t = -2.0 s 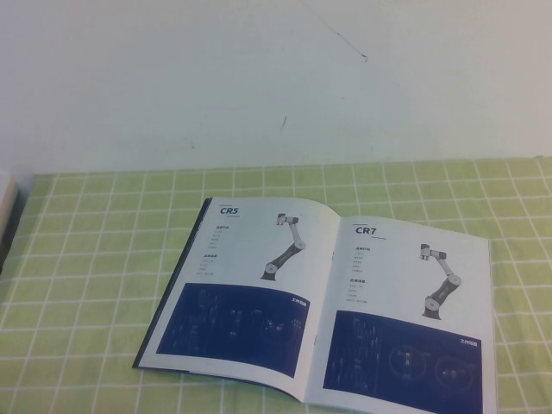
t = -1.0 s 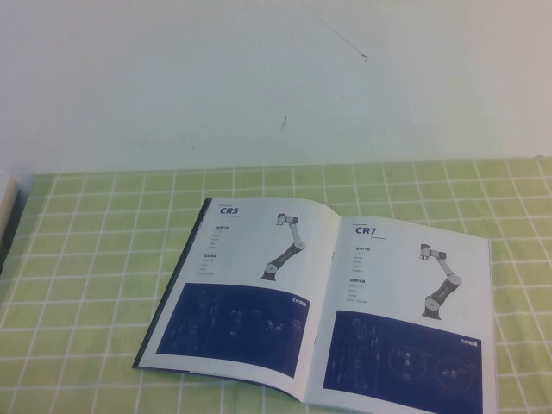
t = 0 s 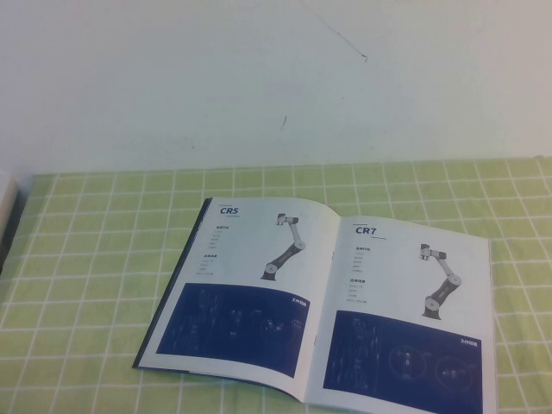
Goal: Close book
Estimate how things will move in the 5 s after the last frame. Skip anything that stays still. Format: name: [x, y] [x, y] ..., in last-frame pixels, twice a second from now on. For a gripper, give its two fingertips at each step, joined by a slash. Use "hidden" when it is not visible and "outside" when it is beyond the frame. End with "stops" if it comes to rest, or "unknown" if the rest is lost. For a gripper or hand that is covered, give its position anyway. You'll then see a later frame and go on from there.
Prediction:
robot arm catalog book: [321, 305] [321, 305] [321, 305] [321, 305] [321, 305] [321, 305] [321, 305] [324, 305] [351, 306] [390, 307] [408, 314]
robot's left gripper: outside outside outside outside outside [137, 211]/[137, 211] [163, 242]/[163, 242] [160, 274]/[160, 274] [187, 287]/[187, 287] [303, 298]/[303, 298] [322, 211]/[322, 211]
robot's right gripper: outside outside outside outside outside [518, 296]/[518, 296] [407, 318]/[407, 318] [397, 336]/[397, 336] [397, 336]/[397, 336] [400, 325]/[400, 325] [486, 183]/[486, 183]

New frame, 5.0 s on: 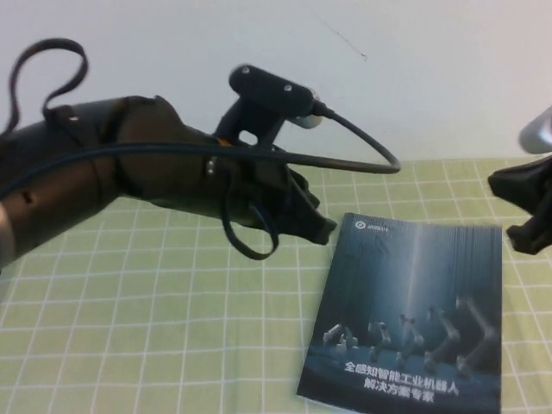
robot's left gripper: [322, 211]/[322, 211] [157, 140]/[157, 140] [76, 191]/[76, 191] [85, 287]/[85, 287] [85, 287]/[85, 287] outside outside outside outside outside outside
robot's right gripper: [486, 183]/[486, 183] outside outside outside outside stops

